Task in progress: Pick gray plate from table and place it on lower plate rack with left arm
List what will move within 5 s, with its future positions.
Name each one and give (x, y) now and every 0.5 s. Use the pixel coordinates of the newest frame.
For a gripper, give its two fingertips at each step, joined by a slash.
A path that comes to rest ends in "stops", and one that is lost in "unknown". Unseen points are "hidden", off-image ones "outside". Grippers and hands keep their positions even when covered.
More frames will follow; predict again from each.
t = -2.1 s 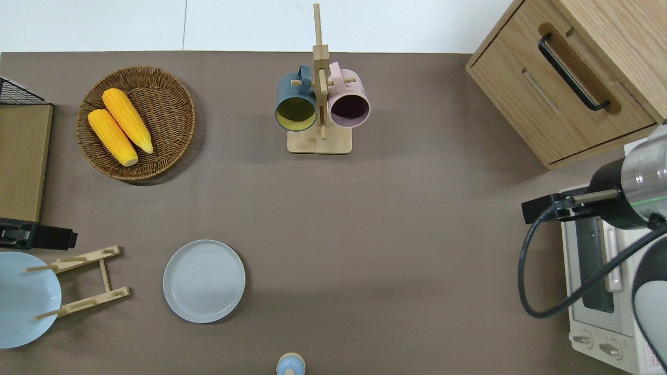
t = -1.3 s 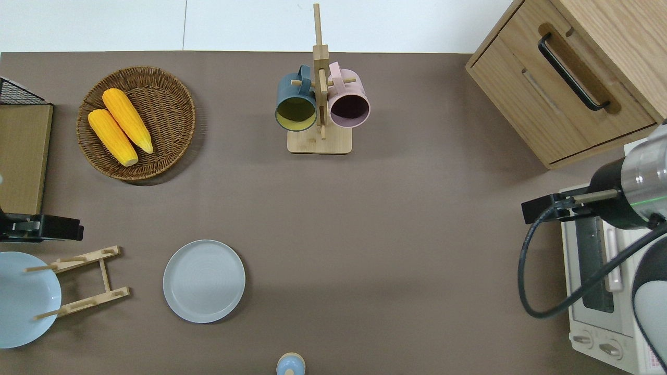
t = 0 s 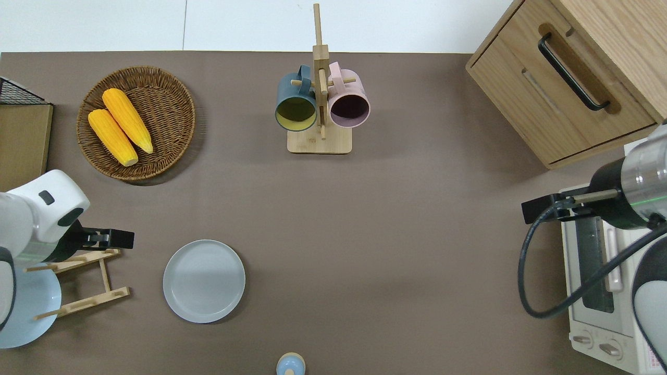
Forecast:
gray plate: (204, 281) (204, 281) (204, 281) (204, 281) (204, 281) (204, 281) (206, 280) (210, 275) (213, 271) (210, 270) (199, 267)
left gripper: (134, 240)/(131, 241) (175, 258)/(172, 259) (189, 267)/(185, 269) (193, 268)/(190, 270) (201, 269)/(197, 272) (205, 268)/(201, 271) (203, 268)/(199, 271) (196, 268)/(194, 271) (191, 269)/(189, 271) (185, 268)/(183, 270) (170, 264)/(168, 265)

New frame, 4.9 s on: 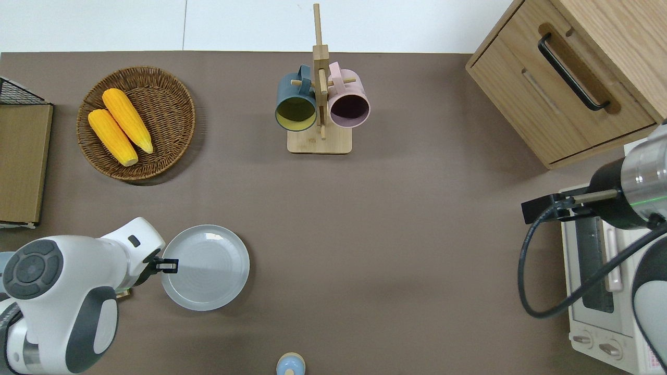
gray plate: (205, 268) (183, 264) (161, 261) (142, 259) (121, 261) (59, 270) hidden hidden hidden hidden hidden
left gripper: (178, 266)/(176, 267) (146, 259)/(144, 261) (116, 254)/(114, 255) (95, 253)/(93, 254) (79, 254)/(77, 256) outside outside outside outside (50, 245)/(48, 247) (76, 243)/(74, 245)

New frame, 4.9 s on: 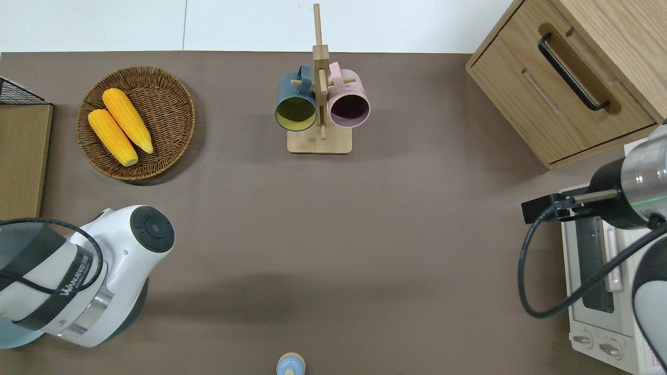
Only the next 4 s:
left gripper: (75, 243)/(73, 245) (84, 243)/(82, 245) (91, 241)/(88, 243) (94, 238)/(88, 240) (123, 226)/(116, 229) (143, 210)/(136, 217) (143, 208)/(138, 214) (139, 209)/(135, 214) (137, 210)/(133, 214)

